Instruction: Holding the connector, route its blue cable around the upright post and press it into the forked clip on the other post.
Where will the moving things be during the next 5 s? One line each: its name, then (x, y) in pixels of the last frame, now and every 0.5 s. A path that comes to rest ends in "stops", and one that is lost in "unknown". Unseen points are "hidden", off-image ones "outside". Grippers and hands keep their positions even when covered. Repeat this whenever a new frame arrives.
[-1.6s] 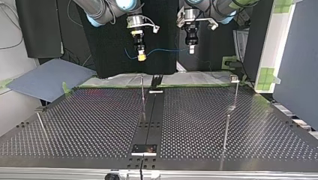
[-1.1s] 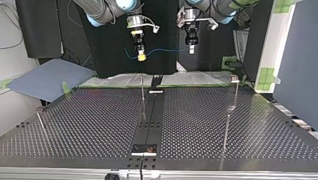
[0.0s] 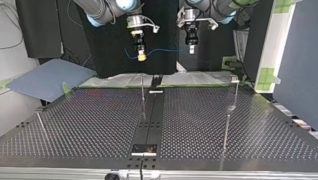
blue cable with connector: (176, 51) (176, 51) (176, 51) (176, 51) (177, 49) (178, 48) (181, 48) (184, 56) (185, 70) (186, 85) (192, 91)
robot's left gripper: (191, 52) (191, 52) (191, 52) (191, 52) (192, 52) (194, 51) (199, 51) (204, 58) (207, 66) (212, 79) (222, 84)
robot's right gripper: (142, 57) (142, 57) (142, 57) (142, 57) (146, 50) (147, 49) (147, 49) (153, 48) (144, 70) (146, 84) (153, 91)

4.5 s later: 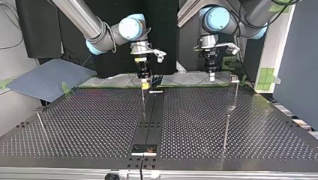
blue cable with connector: (186, 85) (192, 91) (198, 98) (204, 105) (210, 113) (212, 119) (212, 125) (211, 127) (207, 124) (204, 122) (200, 121)
robot's left gripper: (212, 79) (222, 84) (233, 94) (244, 108) (254, 118) (263, 132) (264, 138) (251, 135) (248, 133) (237, 131) (234, 128)
robot's right gripper: (146, 84) (153, 91) (157, 100) (160, 111) (167, 116) (165, 121) (164, 123) (161, 123) (162, 116) (160, 110) (153, 102)

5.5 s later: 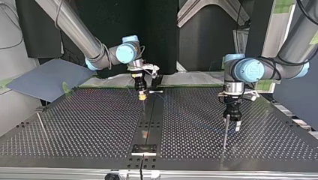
blue cable with connector: (196, 119) (190, 115) (186, 111) (186, 107) (187, 102) (188, 96) (188, 95) (189, 94) (189, 94) (192, 95) (193, 95)
robot's left gripper: (233, 127) (232, 127) (232, 127) (231, 127) (231, 126) (230, 126) (230, 126) (231, 126) (229, 125) (230, 124) (231, 114)
robot's right gripper: (143, 95) (127, 88) (111, 81) (113, 73) (118, 66) (124, 61) (125, 59) (124, 59) (123, 62) (119, 69) (118, 69)

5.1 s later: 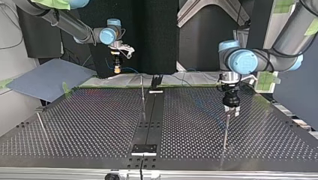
robot's left gripper: (233, 112) (241, 100) (257, 110) (257, 108) (241, 97) (247, 103) (249, 105) (250, 105) (245, 105) (244, 104) (233, 102)

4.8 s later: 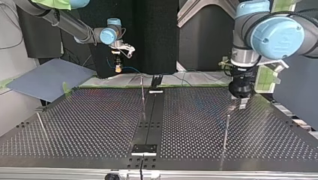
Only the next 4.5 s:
robot's left gripper: (239, 102) (225, 101) (208, 98) (195, 97) (205, 102) (210, 102) (215, 102) (205, 104) stops

